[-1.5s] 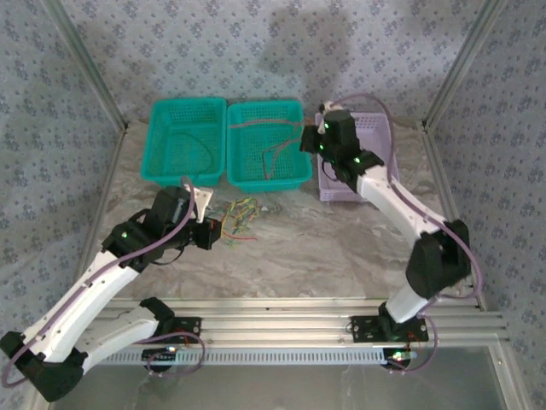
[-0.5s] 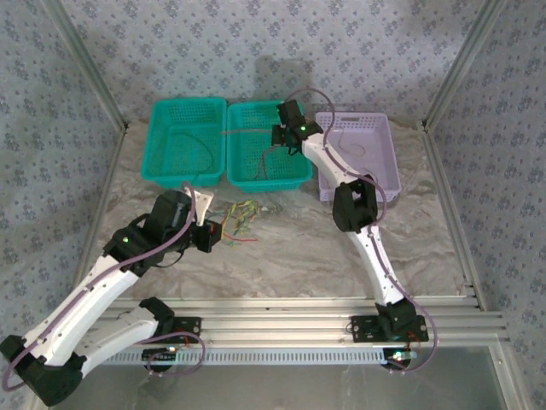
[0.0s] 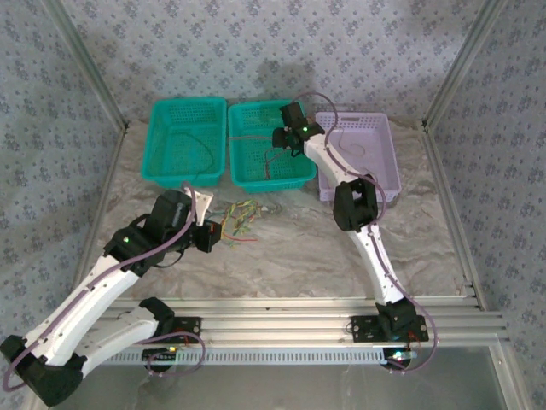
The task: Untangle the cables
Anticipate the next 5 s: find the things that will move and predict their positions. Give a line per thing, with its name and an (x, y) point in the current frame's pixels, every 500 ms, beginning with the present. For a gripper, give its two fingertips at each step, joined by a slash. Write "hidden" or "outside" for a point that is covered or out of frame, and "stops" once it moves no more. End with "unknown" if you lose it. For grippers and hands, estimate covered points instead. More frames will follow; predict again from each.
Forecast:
red cable: (269, 137) (271, 135) (273, 134) (276, 134) stops
red cable: (238, 226) (238, 226) (238, 226) (238, 226) (234, 222) (227, 216) (226, 214) (229, 215) (231, 215) (234, 215) (236, 218)
yellow cable: (240, 218) (240, 218) (240, 218) (240, 218) (234, 214) (226, 207) (224, 206) (228, 207) (232, 205) (236, 204) (236, 213)
green cable: (235, 217) (235, 217) (235, 217) (235, 217) (230, 214) (222, 208) (219, 207) (222, 209) (225, 208) (227, 208) (225, 212)
robot's left gripper: (220, 228)/(220, 228) (220, 228)/(220, 228) (220, 228)/(220, 228) (220, 228)/(220, 228) (219, 228)/(219, 228) (207, 221)/(207, 221) (207, 222)/(207, 222) (216, 222)/(216, 222) (220, 222)/(220, 222) (218, 223)/(218, 223) (213, 222)/(213, 222)
robot's right gripper: (279, 139)/(292, 140) (254, 123)/(266, 124) (256, 151)/(267, 153) (256, 145)/(267, 148) (256, 115)/(269, 119) (236, 127)/(250, 127) (243, 153)/(254, 151) (250, 200)/(258, 194) (240, 214)/(246, 208) (250, 206)/(250, 206) (278, 201)/(278, 200)

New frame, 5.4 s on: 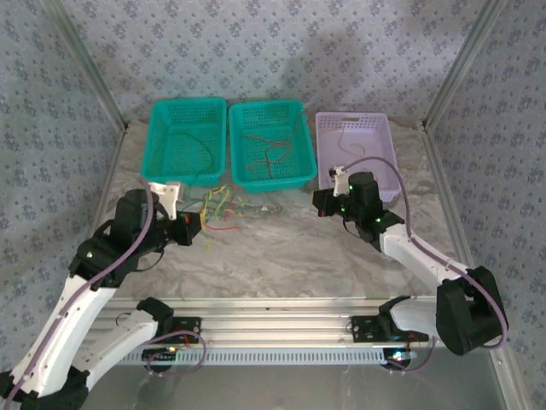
red cable: (219, 214) (235, 222) (238, 221) (241, 221) (244, 221) (245, 221) (242, 220) (243, 220) (247, 220) (256, 220) (265, 217)
yellow cable: (214, 206) (230, 215) (235, 214) (240, 213) (243, 212) (243, 211) (240, 213) (241, 214) (249, 215) (261, 215) (269, 213)
green cable: (212, 203) (225, 214) (230, 214) (235, 214) (238, 214) (237, 214) (234, 214) (236, 215) (240, 215) (248, 214) (257, 212)
robot's left gripper: (201, 217)/(201, 217) (213, 224)/(213, 224) (219, 224)/(219, 224) (220, 224)/(220, 224) (220, 224)/(220, 224) (220, 224)/(220, 224) (221, 225)/(221, 225) (221, 225)/(221, 225) (221, 225)/(221, 225) (224, 223)/(224, 223) (218, 220)/(218, 220)
robot's right gripper: (312, 194)/(312, 194) (279, 215)/(289, 209) (265, 217)/(275, 210) (268, 214)/(277, 206) (273, 212)/(281, 204) (274, 210)/(281, 202) (275, 211)/(283, 202) (259, 221)/(266, 213) (273, 208)/(273, 208) (291, 205)/(292, 205) (302, 202)/(302, 202)

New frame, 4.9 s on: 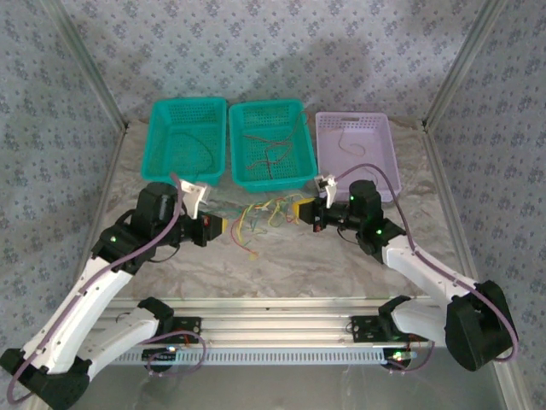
red cable: (260, 219) (286, 211) (298, 215) (291, 219) (286, 221) (283, 222) stops
yellow cable: (264, 214) (289, 205) (301, 208) (296, 212) (291, 212) (288, 212) stops
green cable: (252, 214) (278, 205) (289, 207) (285, 211) (284, 212) (282, 212) (281, 212) stops
robot's left gripper: (223, 222)/(223, 222) (213, 221)/(213, 221) (178, 204)/(178, 204) (222, 219)/(239, 220) (254, 242)/(270, 246) (254, 244)/(269, 246) (262, 242)/(269, 242) (263, 241)/(266, 241) (263, 239)/(263, 239) (260, 240)/(260, 240) (249, 233)/(249, 233)
robot's right gripper: (296, 205)/(296, 205) (307, 201)/(308, 201) (332, 212)/(332, 212) (320, 212)/(320, 211) (314, 211)/(314, 211) (311, 212)/(311, 212) (307, 211)/(307, 211) (308, 210)/(308, 210) (308, 209)/(308, 209) (307, 207)/(307, 207) (310, 212)/(311, 212)

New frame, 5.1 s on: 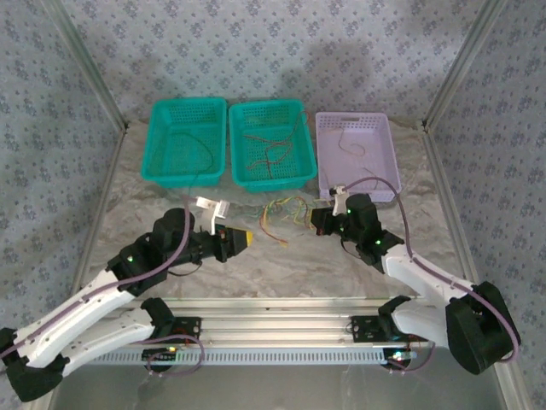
red cable: (281, 220) (275, 218) (270, 217) (268, 216) (268, 217) (272, 220) (276, 225) (271, 234) (269, 231) (264, 229) (261, 228)
yellow cable: (286, 213) (282, 210) (277, 206) (275, 206) (274, 207) (279, 211) (285, 219) (279, 228) (279, 220) (274, 220) (271, 219)
green cable: (279, 210) (275, 209) (271, 208) (269, 208) (269, 208) (272, 212) (276, 219) (275, 225) (270, 220) (266, 219) (264, 218)
robot's left gripper: (249, 234)/(253, 235) (249, 248)/(268, 245) (256, 241)/(269, 233) (259, 239)/(266, 235) (263, 237)/(263, 237) (250, 233)/(250, 233) (207, 205)/(207, 205) (239, 228)/(253, 224) (239, 255)/(253, 253) (241, 247)/(255, 244) (243, 243)/(249, 242)
robot's right gripper: (311, 212)/(311, 212) (307, 210)/(307, 210) (300, 207)/(300, 207) (298, 207)/(298, 207) (298, 207)/(298, 207) (308, 210)/(308, 210) (313, 216)/(313, 216) (305, 224)/(305, 224) (303, 219)/(303, 219) (297, 217)/(297, 217) (293, 218)/(293, 218)

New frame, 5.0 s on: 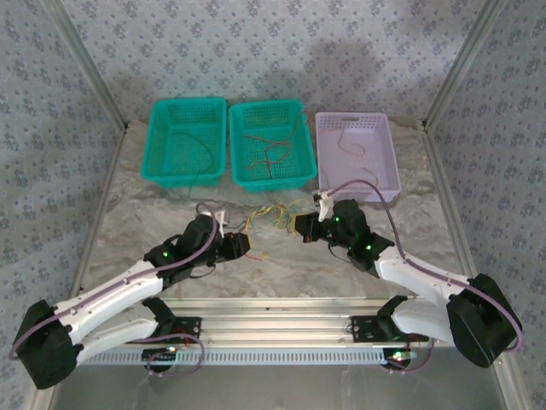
red cable: (261, 228) (259, 227) (257, 226) (251, 223) (239, 211) (222, 187) (199, 142) (247, 130) (274, 134) (280, 143) (281, 141)
yellow cable: (271, 219) (268, 219) (266, 218) (267, 218) (275, 221) (291, 222) (302, 223) (295, 225) (289, 229) (292, 230) (292, 225)
green cable: (264, 218) (261, 218) (259, 217) (260, 217) (269, 221) (288, 222) (303, 221) (290, 222) (279, 228) (281, 231) (282, 226)
robot's left gripper: (243, 243)/(249, 242) (242, 243)/(246, 242) (239, 242)/(243, 240) (236, 239)/(236, 239) (203, 210)/(203, 210) (178, 180)/(178, 180) (169, 124)/(169, 124) (223, 106)/(223, 106) (253, 120)/(253, 120) (254, 147)/(269, 146) (249, 130)/(277, 127)
robot's right gripper: (293, 218)/(293, 218) (292, 218)/(292, 218) (291, 216)/(291, 216) (292, 216)/(292, 216) (307, 217)/(307, 217) (317, 221)/(317, 221) (329, 229)/(329, 229) (322, 227)/(322, 227) (317, 228)/(318, 228) (321, 230)/(321, 230) (321, 224)/(321, 224)

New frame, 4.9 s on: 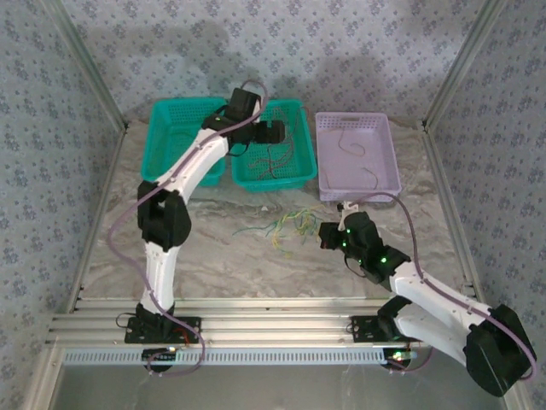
yellow cable: (293, 225) (291, 223) (288, 219) (286, 218) (284, 218) (283, 218) (280, 220) (277, 222) (279, 221) (290, 215) (286, 211)
green cable: (282, 226) (280, 224) (278, 220) (278, 220) (278, 220) (277, 220) (274, 221) (271, 222) (274, 220) (286, 215) (282, 212)
robot's left gripper: (252, 134)/(279, 132) (239, 171)/(265, 165) (245, 218)/(267, 215) (245, 231)/(257, 230) (252, 233)/(261, 232) (257, 234)/(257, 234) (241, 222)/(241, 222) (230, 218)/(230, 218) (222, 214)/(223, 215) (233, 230)/(246, 234) (253, 244)/(270, 249)
robot's right gripper: (321, 225)/(321, 225) (318, 221)/(319, 221) (314, 216)/(314, 216) (313, 215)/(313, 215) (309, 215)/(310, 215) (308, 217)/(308, 217) (306, 219)/(306, 219) (305, 217)/(306, 217) (312, 219)/(312, 219) (320, 215)/(321, 215) (311, 211)/(311, 211)

